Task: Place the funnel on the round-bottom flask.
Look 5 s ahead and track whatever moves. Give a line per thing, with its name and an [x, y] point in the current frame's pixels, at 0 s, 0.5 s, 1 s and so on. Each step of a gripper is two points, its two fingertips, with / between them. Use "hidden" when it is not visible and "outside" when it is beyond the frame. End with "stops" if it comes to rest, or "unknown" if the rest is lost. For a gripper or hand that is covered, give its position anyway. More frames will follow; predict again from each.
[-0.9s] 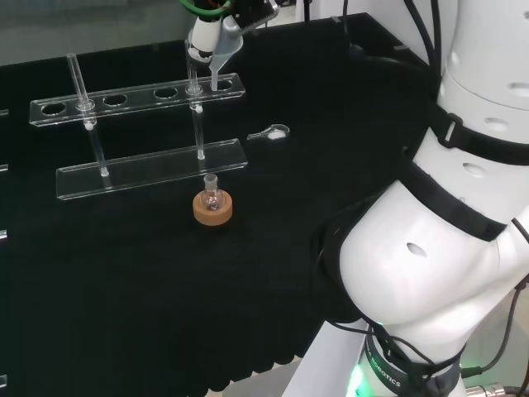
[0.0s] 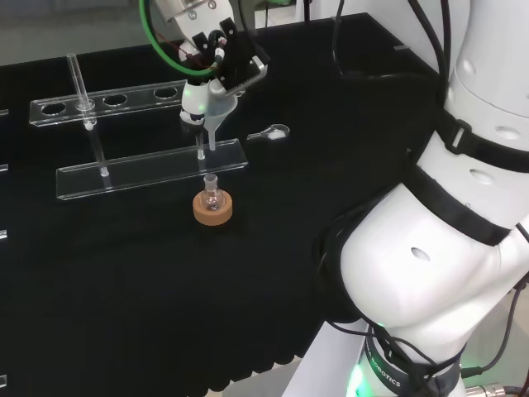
translucent plastic funnel: [217, 109] [212, 121] [207, 133] [204, 137] [207, 138] [210, 140] [211, 143] [213, 147] [212, 149] [212, 152] [213, 154]
robot gripper: [195, 129]/[214, 98] [191, 140]/[210, 109] [186, 152]/[205, 121] [183, 157]/[202, 126] [188, 157]/[206, 127] [192, 159]/[210, 129] [193, 162]/[210, 132] [194, 165]/[212, 135] [194, 168]/[212, 138] [194, 171]/[211, 140] [196, 174]/[212, 144]

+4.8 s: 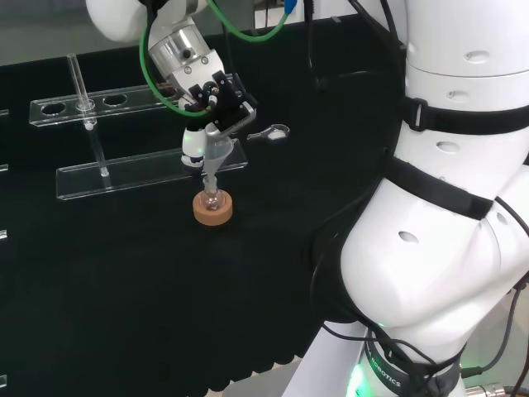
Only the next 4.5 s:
robot gripper: [196, 173]/[212, 142] [196, 176]/[212, 146] [196, 177]/[213, 147] [199, 180]/[215, 152] [197, 182]/[214, 153] [195, 183]/[212, 154] [188, 183]/[207, 152] [181, 174]/[210, 143] [185, 154]/[225, 129] [197, 141]/[245, 121]

